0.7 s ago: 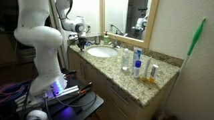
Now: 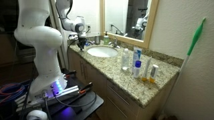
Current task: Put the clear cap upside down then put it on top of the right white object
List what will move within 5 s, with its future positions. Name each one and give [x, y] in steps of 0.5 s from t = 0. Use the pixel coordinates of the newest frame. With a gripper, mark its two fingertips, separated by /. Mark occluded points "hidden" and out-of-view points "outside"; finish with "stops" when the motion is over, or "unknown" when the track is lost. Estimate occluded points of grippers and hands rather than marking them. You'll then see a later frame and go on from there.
gripper: [81, 50]/[83, 49] [82, 50]/[83, 49] [81, 50]/[84, 48] [79, 49]/[83, 46] [75, 40]/[80, 37] [77, 43]/[82, 40] [79, 47]/[84, 45] [79, 50]/[84, 47] stops

